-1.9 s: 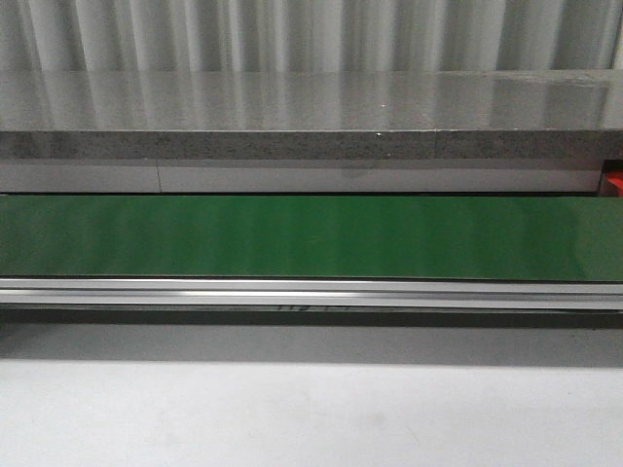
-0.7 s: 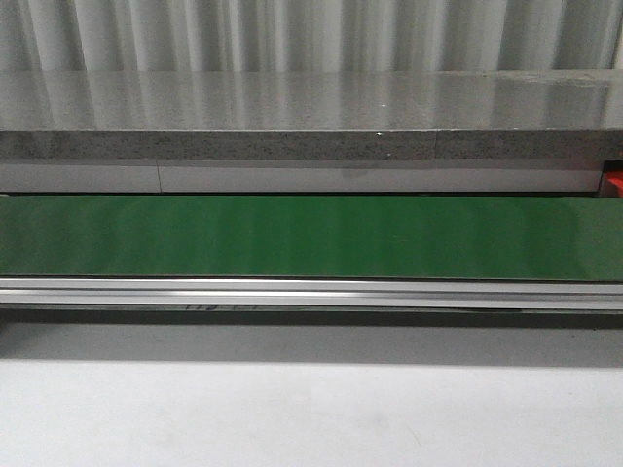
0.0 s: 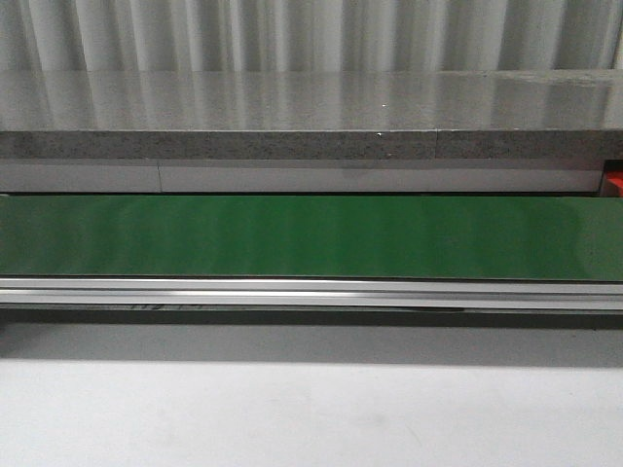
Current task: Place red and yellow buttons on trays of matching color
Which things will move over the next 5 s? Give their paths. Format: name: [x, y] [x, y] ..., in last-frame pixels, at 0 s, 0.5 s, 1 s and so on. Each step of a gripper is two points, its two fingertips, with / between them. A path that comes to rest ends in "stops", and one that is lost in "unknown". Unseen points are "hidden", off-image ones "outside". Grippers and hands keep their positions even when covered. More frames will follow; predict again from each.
yellow mushroom push button: hidden hidden hidden hidden hidden hidden hidden [7, 193] [37, 192] [74, 192] [111, 192]

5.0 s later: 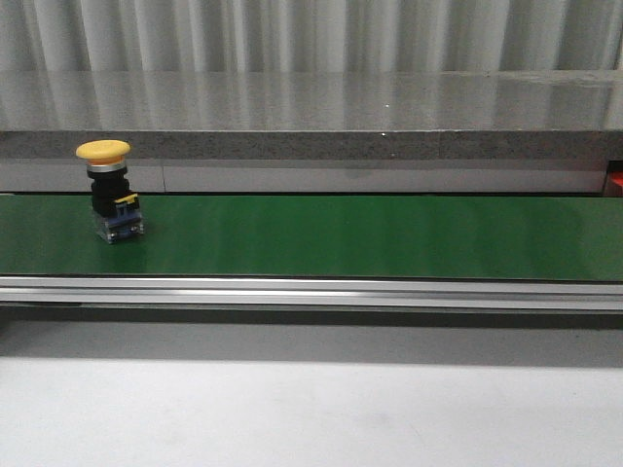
yellow mushroom push button: [112, 192] [143, 192] [176, 193] [212, 193] [248, 193] [282, 193] [315, 193] [348, 193] [383, 193] [420, 193] [450, 194]
red mushroom push button: hidden hidden hidden hidden hidden hidden [0, 198] [11, 195] [39, 195] [74, 195] [110, 195]
robot's right gripper: outside outside outside outside outside outside outside outside outside [606, 50]/outside [482, 147]/[542, 155]

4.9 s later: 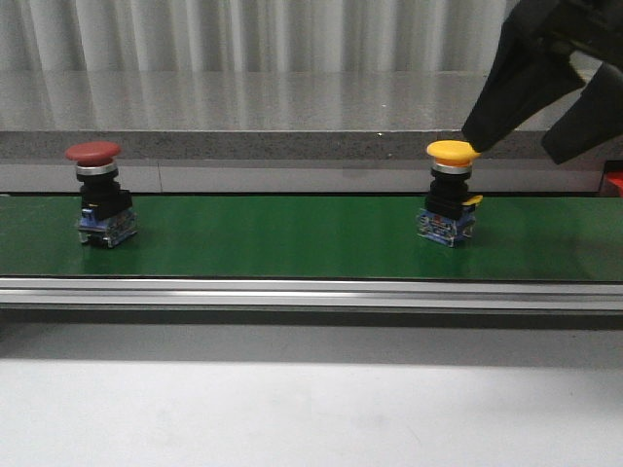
red mushroom push button: [102, 195] [136, 195] [170, 195] [204, 196] [239, 196] [276, 196] [311, 196] [346, 196] [380, 196] [416, 197] [453, 197]
robot's right gripper: [492, 130]/[554, 141] [468, 174]/[514, 180] [536, 118]/[568, 127] outside outside outside outside outside outside [585, 110]/outside [486, 154]/[542, 153]

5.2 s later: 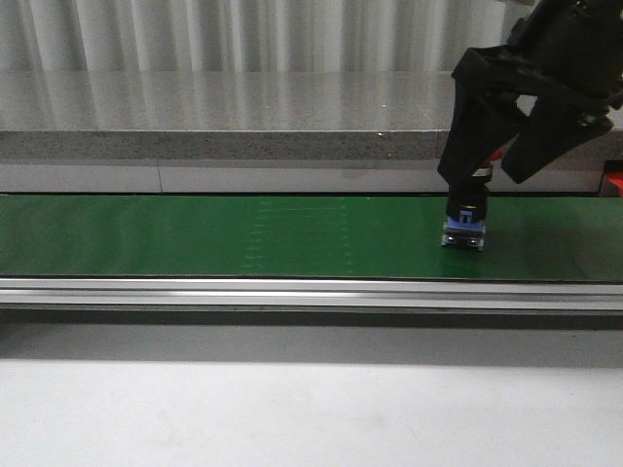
red mushroom push button: [468, 197] [525, 114] hidden hidden hidden hidden hidden hidden hidden hidden hidden
robot's right gripper: [461, 165]/[509, 164] [518, 81]/[549, 84] outside outside outside outside outside outside outside outside outside

